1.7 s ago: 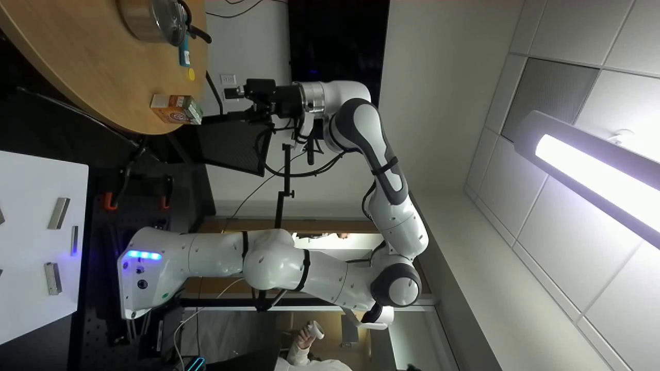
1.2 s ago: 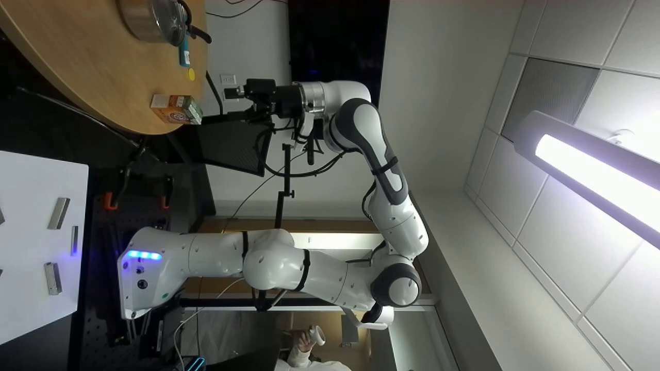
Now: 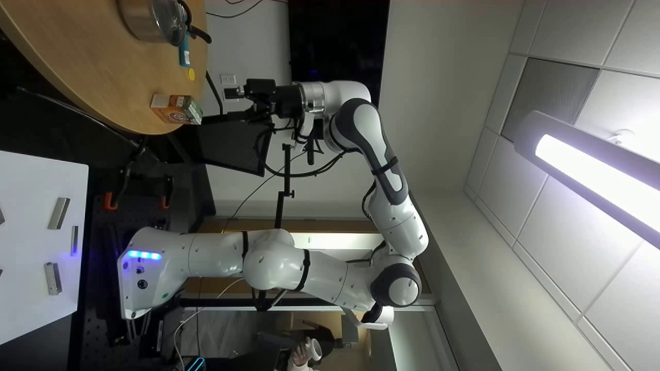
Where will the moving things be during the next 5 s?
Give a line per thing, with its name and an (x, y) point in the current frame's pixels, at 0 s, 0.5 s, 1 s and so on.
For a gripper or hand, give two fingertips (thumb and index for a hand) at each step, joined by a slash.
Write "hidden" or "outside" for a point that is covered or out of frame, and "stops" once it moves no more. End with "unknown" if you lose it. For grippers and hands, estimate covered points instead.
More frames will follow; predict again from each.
human hand: (310, 346)/(304, 343) (309, 347)/(303, 343) (309, 346)/(303, 342) (311, 325)/(305, 321) (312, 303)/(306, 301) (314, 283)/(307, 281) (315, 277)/(308, 274) (306, 295)/(299, 292) (297, 313)/(289, 310) (286, 317)/(279, 314) (280, 317)/(273, 313)
gripper: (228, 114)/(225, 93) (228, 114)/(225, 93) (228, 114)/(225, 93) (228, 114)/(225, 93) (237, 106)/(235, 85) (259, 89)/(259, 72) (270, 74)/(269, 67) (269, 57)/(268, 61) (266, 48)/(263, 53) (247, 28)/(241, 35) (229, 23)/(221, 32)

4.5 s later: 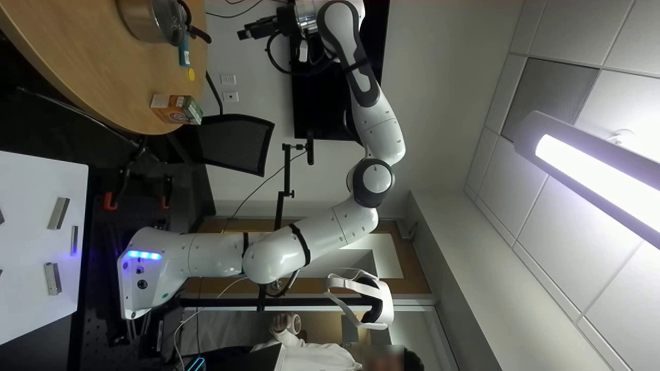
glass pot lid with black handle: (170, 18) (170, 18) (170, 18) (170, 18) (170, 18) (170, 18) (170, 18) (172, 16) (174, 15) (177, 12) (189, 6)
human hand: (286, 317)/(278, 314) (280, 316)/(273, 313) (276, 317)/(269, 313) (272, 317)/(265, 313) (270, 316)/(263, 313) (269, 315)/(262, 312) (268, 315)/(261, 312) (274, 313)/(267, 310) (279, 310)/(272, 307) (285, 308)/(278, 305) (291, 318)/(283, 315)
gripper: (246, 28)/(239, 35) (228, 22)/(220, 32) (216, 20)/(206, 30) (209, 15)/(197, 27) (201, 5)/(189, 19) (194, 8)/(182, 22) (188, 11)/(178, 22) (185, 14)/(182, 17) (185, 14)/(183, 17) (194, 6)/(191, 7) outside

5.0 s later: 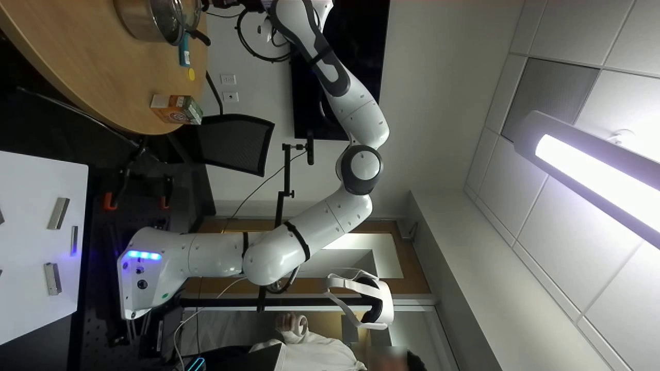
glass pot lid with black handle: (189, 6) (182, 10) (164, 19) (140, 33) (119, 35) (116, 40) (128, 50) (129, 54) (120, 52) stops
human hand: (291, 318)/(283, 315) (292, 335)/(285, 332) (288, 357)/(282, 352) outside outside outside outside outside outside outside outside
gripper: outside (201, 1)/(199, 3) (186, 5)/(185, 9) (164, 29)/(164, 34) (142, 31)/(141, 36) (138, 38)/(138, 43) (149, 48)/(148, 53) (150, 52)/(149, 56) (141, 50)/(140, 54) (140, 48)/(137, 55) (149, 36)/(139, 57)

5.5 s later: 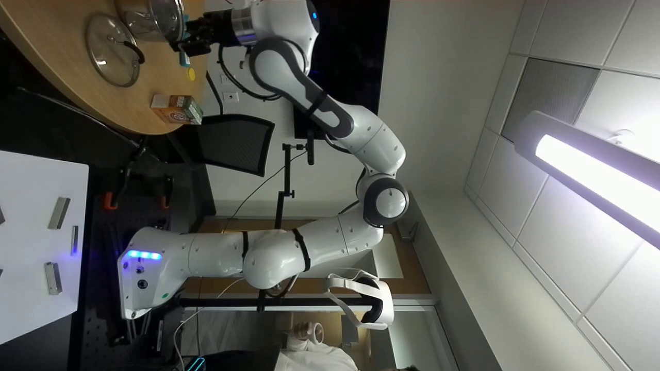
human hand: (308, 327)/(301, 324) (315, 323)/(308, 320) (321, 320)/(315, 316) (325, 323)/(319, 319) (327, 330)/(320, 327) (329, 338)/(321, 334) (321, 343)/(314, 339) (312, 347)/(305, 343) (316, 336)/(309, 332) (321, 324)/(313, 321) (321, 324)/(314, 320)
gripper: (187, 25)/(173, 45) (264, 31)/(251, 37) (298, 58)/(287, 52) (303, 80)/(291, 66) (298, 86)/(285, 68) (300, 85)/(287, 70) (318, 96)/(309, 89) (312, 106)/(306, 108) (285, 113)/(284, 124) (271, 115)/(272, 131) (268, 115)/(269, 131)

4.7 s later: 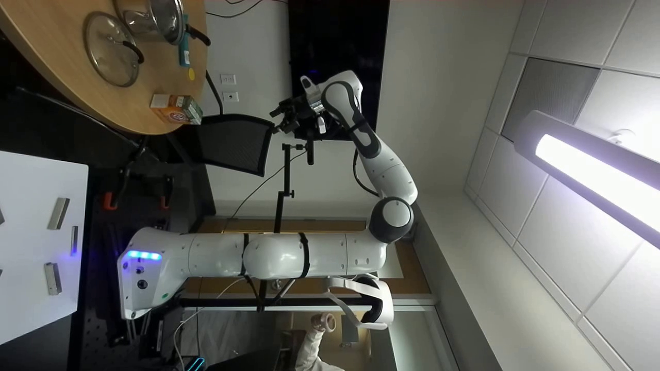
human hand: (323, 318)/(316, 315) (320, 328)/(313, 324) (315, 333)/(308, 329) (311, 334)/(304, 330) (309, 333)/(302, 329) (303, 334)/(296, 329) (298, 334)/(291, 330) (295, 334)/(288, 330) (293, 335)/(286, 331) (292, 337)/(284, 333) (288, 338)/(281, 334)
gripper: (271, 115)/(272, 131) (261, 114)/(263, 131) (246, 107)/(247, 126) (233, 107)/(233, 127) (231, 112)/(231, 132) (229, 114)/(229, 134) (220, 114)/(220, 135) (214, 114)/(212, 135) (209, 111)/(207, 132) (205, 109)/(202, 131) (200, 108)/(198, 130)

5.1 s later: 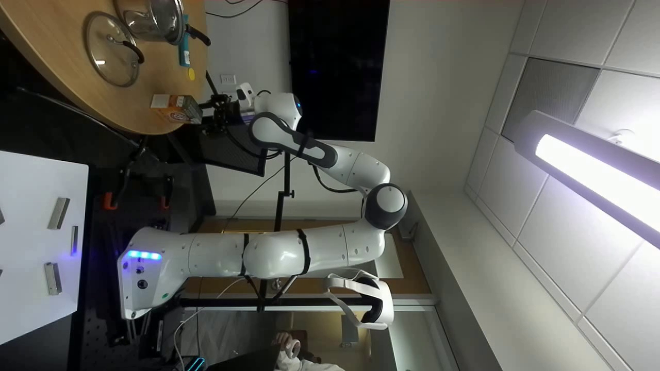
small orange cardboard box: (176, 109) (177, 108) (177, 107) (178, 110) (179, 111) (179, 111) (179, 112) (180, 111) (183, 108) (192, 102) (200, 96)
human hand: (288, 338)/(280, 334) (292, 338)/(286, 334) (290, 332)/(284, 328) (288, 323)/(281, 319) (289, 320)/(282, 316) (290, 322)/(283, 317) (290, 322)/(283, 318) (296, 319)/(289, 315) (308, 318)/(301, 314) (317, 314)/(310, 310) (324, 310)/(317, 306)
gripper: (200, 107)/(197, 130) (200, 105)/(196, 128) (200, 94)/(193, 118) (189, 99)/(186, 123) (194, 102)/(196, 125) (193, 102)/(195, 126) (190, 107)/(192, 122) (190, 107)/(191, 120) (196, 103)/(195, 115) (205, 98)/(204, 110) (217, 89)/(215, 100)

